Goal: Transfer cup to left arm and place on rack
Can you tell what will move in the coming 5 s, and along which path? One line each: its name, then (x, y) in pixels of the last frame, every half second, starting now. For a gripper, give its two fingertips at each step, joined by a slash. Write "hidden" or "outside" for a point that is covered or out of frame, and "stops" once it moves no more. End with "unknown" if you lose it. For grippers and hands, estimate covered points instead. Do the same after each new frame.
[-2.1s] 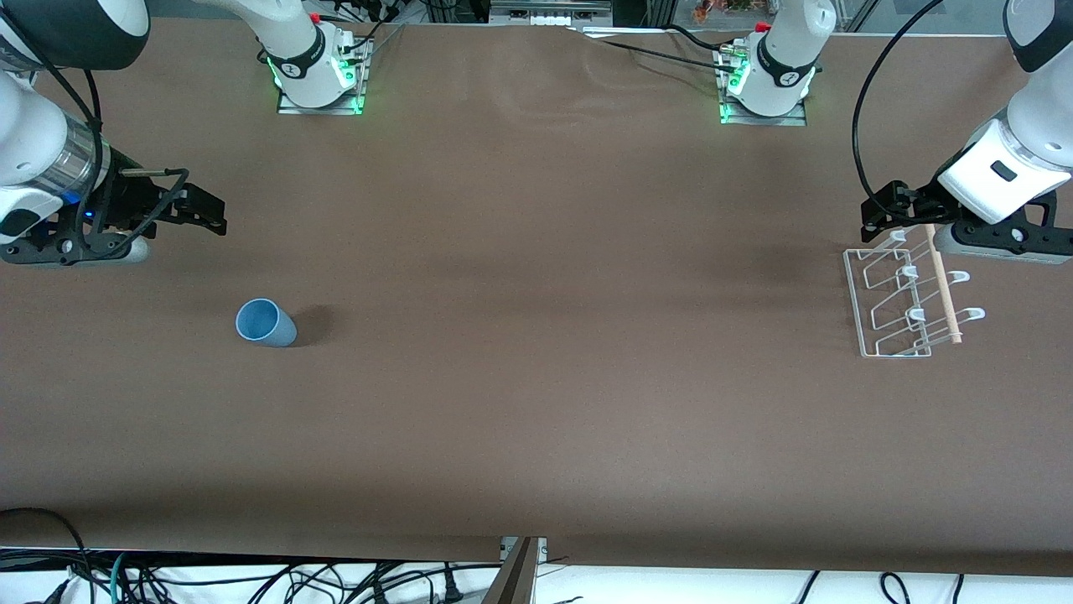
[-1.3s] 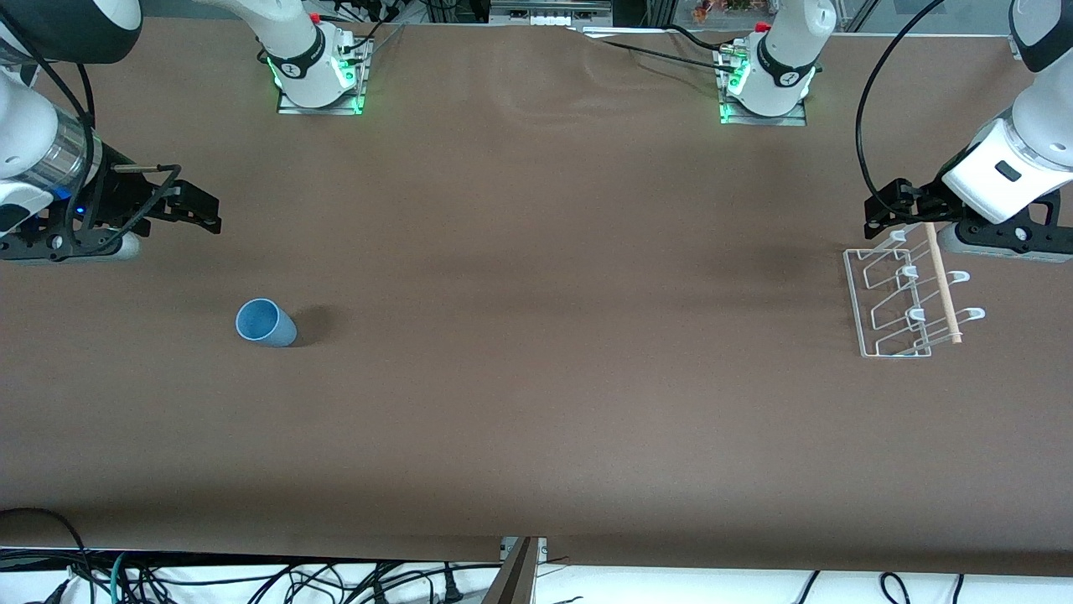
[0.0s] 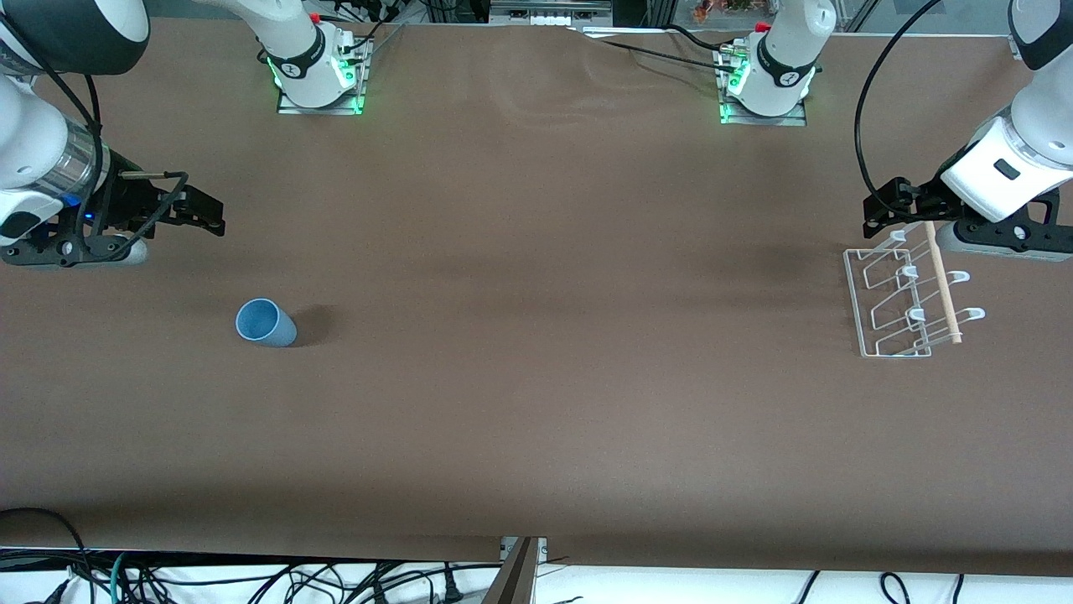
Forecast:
blue plastic cup: (265, 322) (265, 322) (265, 322) (265, 322) (265, 322) (265, 322) (292, 320) (332, 316) (457, 299) (543, 278) (595, 258)
robot's left gripper: (867, 232)/(933, 239) (866, 232)/(933, 239) (866, 232)/(933, 239) (866, 232)/(933, 239) (866, 232)/(933, 239) (866, 232)/(933, 239) (866, 232)/(933, 239) (862, 231)/(929, 239) (821, 236)/(883, 250) (754, 233)/(794, 269) (711, 216)/(725, 270)
robot's right gripper: (155, 232)/(219, 230) (153, 239)/(217, 235) (147, 288)/(205, 283) (188, 321)/(239, 315) (200, 336)/(247, 331) (213, 336)/(257, 331) (254, 332)/(261, 331) (290, 318)/(293, 318) (446, 293)/(448, 294) (555, 252)/(557, 253) (584, 238)/(586, 239)

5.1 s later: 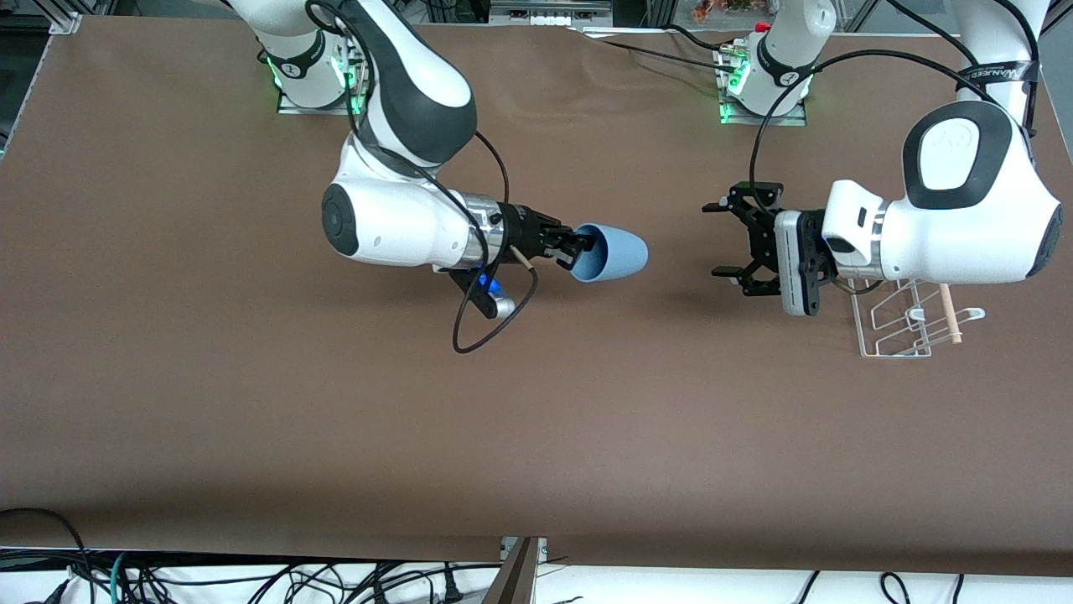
blue plastic cup: (609, 253) (627, 251) (630, 250) (637, 250) (655, 248) (723, 259) hidden hidden (944, 224) (949, 247) (946, 255)
robot's left gripper: (705, 211)/(715, 268) (685, 221)/(687, 280) (650, 228)/(652, 286) (631, 228)/(632, 276) (658, 227)/(658, 274) (723, 237)/(729, 282) (844, 227)/(864, 267) (896, 212)/(927, 246) (918, 205)/(949, 238) (933, 225)/(961, 259) (923, 236)/(950, 270)
robot's right gripper: (589, 241)/(591, 242) (609, 239)/(611, 240) (612, 239)/(614, 240) (614, 240)/(616, 242) (572, 268)/(588, 284) (395, 280)/(421, 314) (209, 281)/(244, 306) (184, 279)/(231, 293) (177, 271)/(227, 283) (186, 231)/(244, 237) (182, 229)/(241, 235)

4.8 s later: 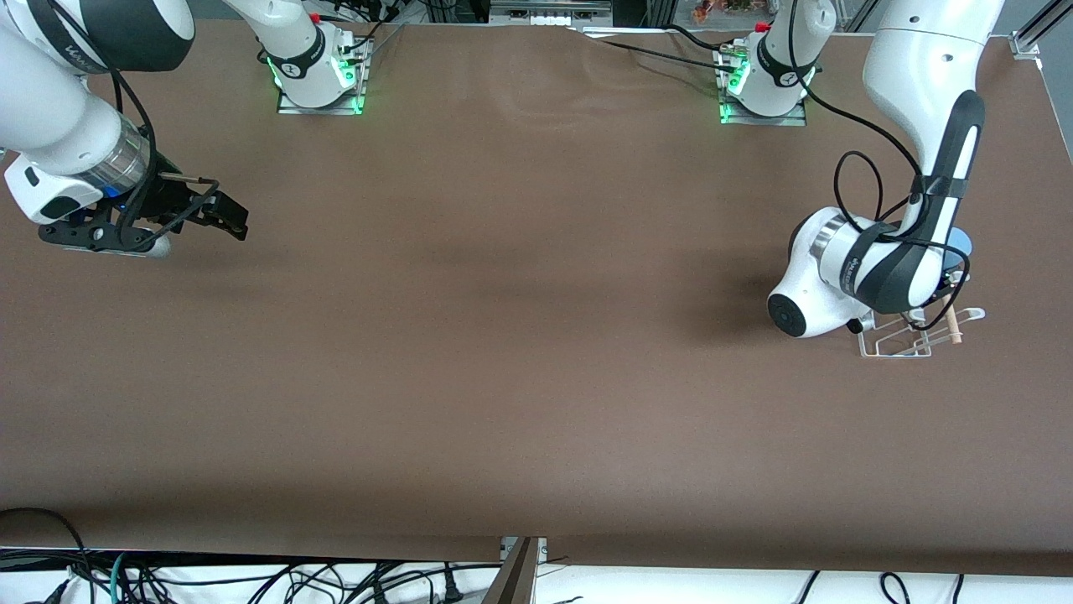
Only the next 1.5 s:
blue plastic cup: (946, 255) hidden hidden (877, 285)
robot's left gripper: (926, 234)/(953, 268) (917, 234)/(949, 276) (901, 223)/(951, 257) (851, 225)/(919, 236)

